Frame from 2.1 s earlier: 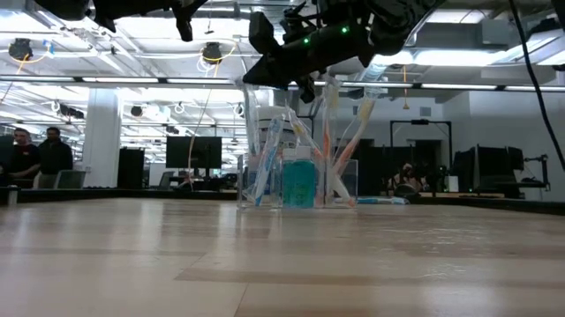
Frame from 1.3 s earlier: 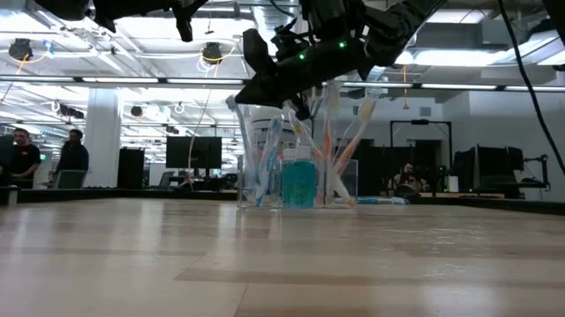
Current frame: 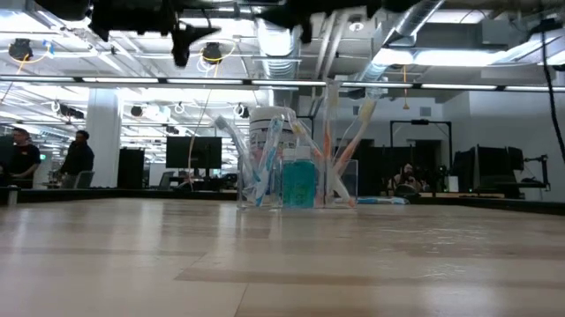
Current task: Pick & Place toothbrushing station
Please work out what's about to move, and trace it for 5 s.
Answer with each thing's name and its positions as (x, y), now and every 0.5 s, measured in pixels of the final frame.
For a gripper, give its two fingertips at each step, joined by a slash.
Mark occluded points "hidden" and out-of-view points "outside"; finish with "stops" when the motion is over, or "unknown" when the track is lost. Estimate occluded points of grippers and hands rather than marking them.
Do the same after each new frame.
wrapped teal toothbrush: (244, 158) (244, 158) (244, 158) (244, 158) (247, 155) (252, 148) (262, 138) (284, 152) (284, 156) stops
clear plastic organizer: (298, 182) (298, 182) (298, 182) (298, 182) (298, 182) (298, 182) (302, 183) (325, 185) (329, 185) stops
robot's left gripper: (222, 24)/(220, 6) (224, 94)/(227, 77) (221, 120)/(224, 106) (217, 123)/(219, 107) (218, 118)/(218, 117) (224, 107)/(224, 107) (239, 79)/(239, 79) (251, 111)/(251, 111) (261, 103)/(260, 88) (286, 48)/(285, 30) outside
robot's right gripper: (246, 5)/(254, 18) outside outside outside outside outside outside outside outside outside (373, 74)/(378, 77)

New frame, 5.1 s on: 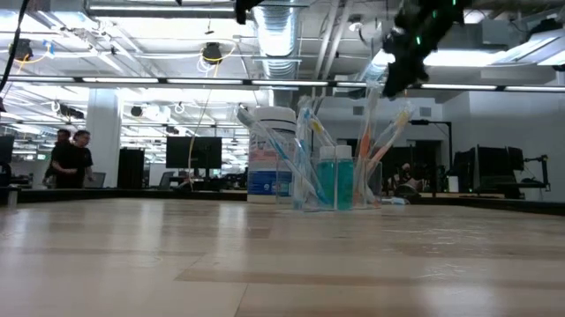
robot's left gripper: outside outside (269, 12)/outside (268, 13)/outside (268, 13)/outside (267, 15)/(268, 2) (267, 17)/(268, 3) (264, 20)/(265, 6) (261, 22)/(263, 9) (262, 21)/(263, 7) (262, 26)/(263, 13)
robot's right gripper: (381, 93)/(385, 96) (376, 148)/(382, 150) (379, 177)/(387, 179) (387, 178)/(393, 180) (384, 188)/(391, 191) (389, 197)/(396, 200) (384, 190)/(391, 193) (391, 195)/(398, 198) (391, 196)/(394, 197) (390, 200)/(393, 202) (382, 191)/(391, 195)

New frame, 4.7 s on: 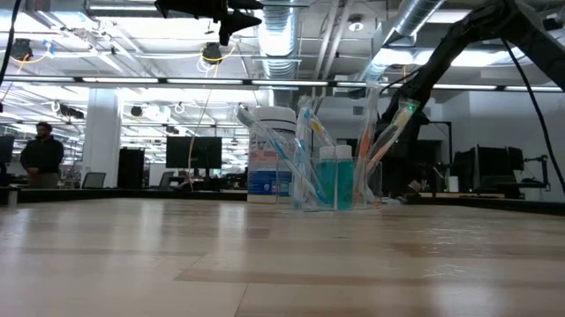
wrapped blue and white toothbrush: (375, 201) (375, 201) (375, 201) (374, 197) (371, 178) (367, 159) (359, 138) (341, 108) (310, 77) (298, 52) (282, 34)
robot's left gripper: (262, 21)/(263, 7) (261, 30)/(263, 17) (260, 37)/(261, 24) (260, 36)/(262, 23) (261, 33)/(262, 20) (261, 31)/(262, 18) (261, 30)/(262, 17) (261, 29)/(262, 17) (262, 26)/(262, 12) (257, 42)/(256, 28) (261, 29)/(258, 12)
robot's right gripper: (385, 195)/(392, 199) (383, 194)/(391, 198) (382, 199)/(390, 204) (388, 206)/(389, 206) (396, 185)/(396, 185) (382, 149)/(382, 149) (368, 126)/(368, 126) (351, 91)/(351, 91) (330, 55)/(330, 55) (320, 30)/(320, 30) (308, 9)/(308, 9)

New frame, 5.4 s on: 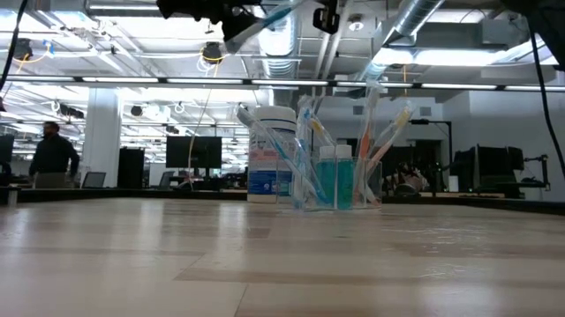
wrapped blue and white toothbrush: (269, 19) (258, 10) (247, 0) (246, 0) (247, 0) (249, 9) (251, 18) (252, 26) (255, 17) (258, 8) (273, 19)
robot's left gripper: (264, 22)/(260, 4) (270, 10)/outside outside outside outside outside outside (260, 16)/(260, 16) outside outside outside

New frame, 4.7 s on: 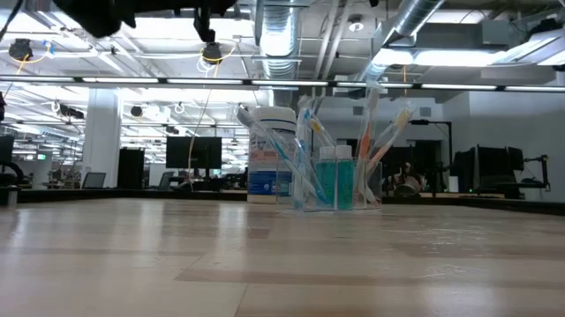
wrapped teal toothbrush: (282, 157) (282, 157) (282, 157) (282, 157) (282, 157) (282, 157) (282, 157) (282, 158) (269, 160) (262, 161) (262, 161)
wrapped blue and white toothbrush: (260, 4) (281, 29) (303, 53) (325, 77) (330, 74) (335, 70) (336, 99) (336, 127) (321, 133) (312, 134) (312, 134)
robot's left gripper: outside (282, 16)/(282, 16) (297, 54)/(297, 54) (323, 73)/(323, 73) (330, 65)/(330, 65) (336, 50)/(336, 50) (337, 107)/(337, 107) (340, 110)/(340, 110) (332, 120)/(332, 118) (310, 95)/(312, 82) (301, 72)/(303, 57)

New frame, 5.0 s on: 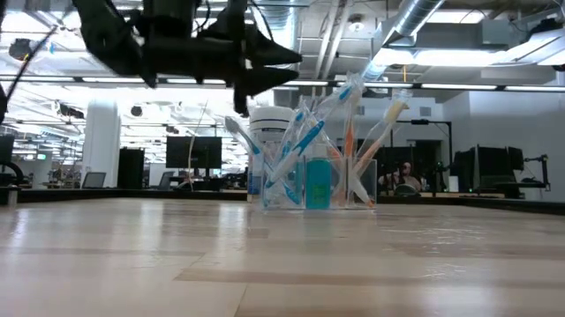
wrapped blue and white toothbrush: (312, 134) (312, 134) (312, 134) (312, 134) (312, 134) (312, 135) (311, 135) (314, 129) (309, 125) (275, 119) (284, 132)
robot's left gripper: (301, 72)/(303, 57) (280, 86)/(282, 71) (322, 92)/(325, 76) (322, 100)/(324, 86) (321, 110)/(324, 96) (323, 114)/(325, 103) (325, 109)/(325, 108) (328, 101)/(328, 101) (323, 96)/(323, 96) (280, 83)/(280, 83) (289, 99)/(289, 99)

